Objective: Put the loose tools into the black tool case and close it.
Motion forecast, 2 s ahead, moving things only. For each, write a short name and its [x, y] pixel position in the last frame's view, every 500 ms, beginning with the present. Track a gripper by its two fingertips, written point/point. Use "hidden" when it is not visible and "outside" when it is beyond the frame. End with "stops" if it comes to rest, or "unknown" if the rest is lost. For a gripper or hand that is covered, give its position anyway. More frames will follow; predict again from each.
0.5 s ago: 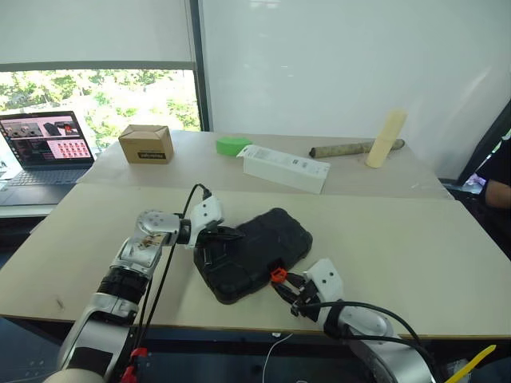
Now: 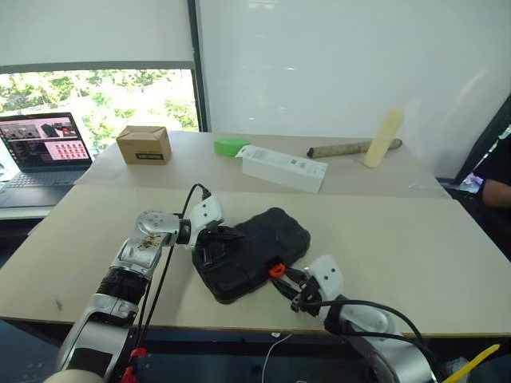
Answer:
right gripper: [270, 278]/[280, 269] [257, 288]/[281, 266] [277, 293]/[288, 280] [276, 280]/[279, 277] [271, 277]/[274, 274]

